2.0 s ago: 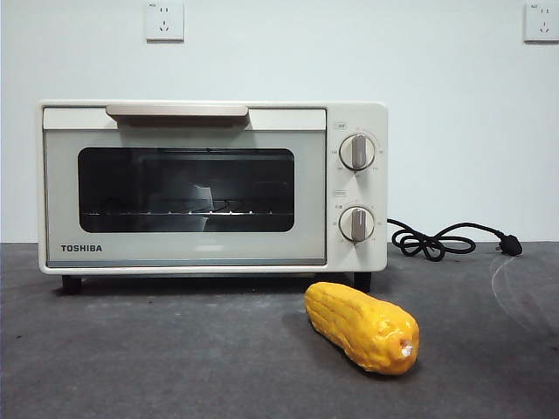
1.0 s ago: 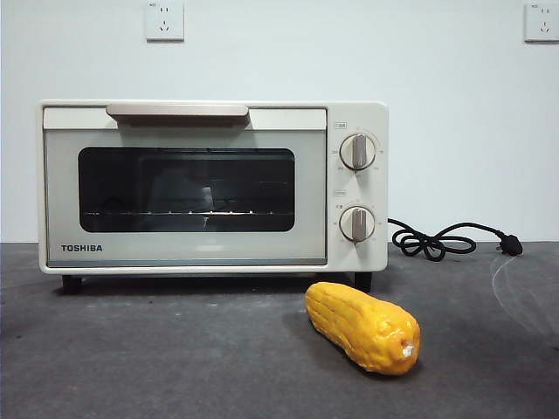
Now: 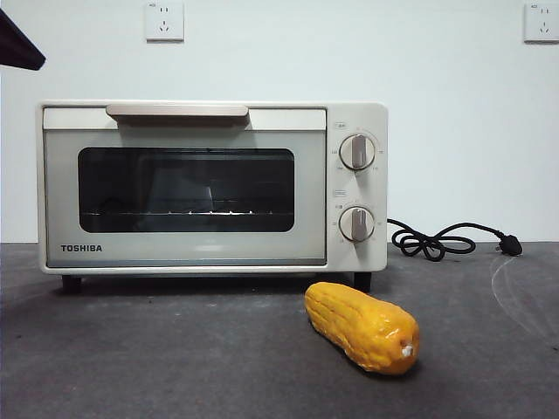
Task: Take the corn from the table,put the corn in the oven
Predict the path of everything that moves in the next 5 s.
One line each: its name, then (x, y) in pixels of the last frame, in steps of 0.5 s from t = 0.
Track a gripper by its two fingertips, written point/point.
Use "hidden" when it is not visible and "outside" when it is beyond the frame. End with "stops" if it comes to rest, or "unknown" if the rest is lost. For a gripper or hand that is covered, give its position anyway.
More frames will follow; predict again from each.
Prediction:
yellow corn cob: (362, 328) (362, 328) (362, 328) (362, 329) (335, 284) (254, 144) hidden hidden hidden hidden hidden
left gripper: (40, 67)/(45, 59) (49, 65)/(54, 58) (47, 68)/(52, 60) (45, 72)/(50, 65) (52, 65)/(57, 57) (88, 26)/(92, 19) (128, 23)/(132, 18) (151, 60)/(156, 57) (165, 100)/(171, 98) (165, 108)/(172, 106) (156, 123)/(164, 120)
right gripper: outside (458, 52)/(469, 43) (278, 190)/(372, 214) (305, 312)/(388, 308) (316, 271)/(357, 262) (236, 120)/(286, 119) outside outside outside outside outside

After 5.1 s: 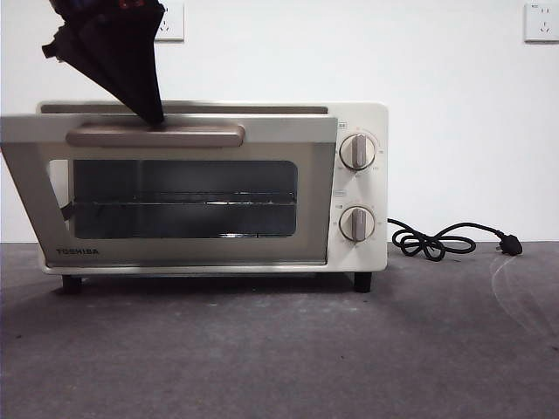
yellow corn cob: hidden hidden hidden (160, 3) (128, 91) (194, 170) (212, 172) (216, 198) (227, 199) stops
oven door with glass window: (176, 189) (173, 228) (173, 288) stops
right gripper: outside outside outside outside (125, 94)/(150, 80) (198, 178)/(191, 160) (217, 179)/(210, 162) (214, 187)/(228, 164) (199, 194)/(213, 173) (138, 191)/(159, 169) outside

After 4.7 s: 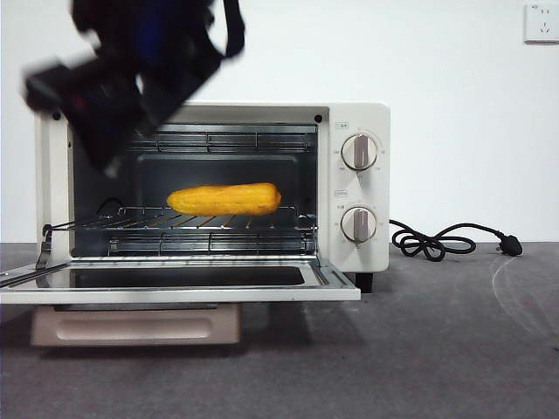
yellow corn cob: (224, 199) (224, 199) (224, 199) (224, 199) (224, 199) (224, 199) (226, 196) (229, 187) (230, 191) stops
oven door with glass window: (173, 288) (173, 288) (173, 288) (173, 288) (173, 288) (173, 288) (172, 271) (175, 204) (182, 186) stops
left gripper: outside outside outside (18, 32)/(24, 26) outside outside outside (25, 192)/(29, 188) (37, 160)/(40, 156) (43, 144)/(46, 140) (44, 105)/(46, 102)

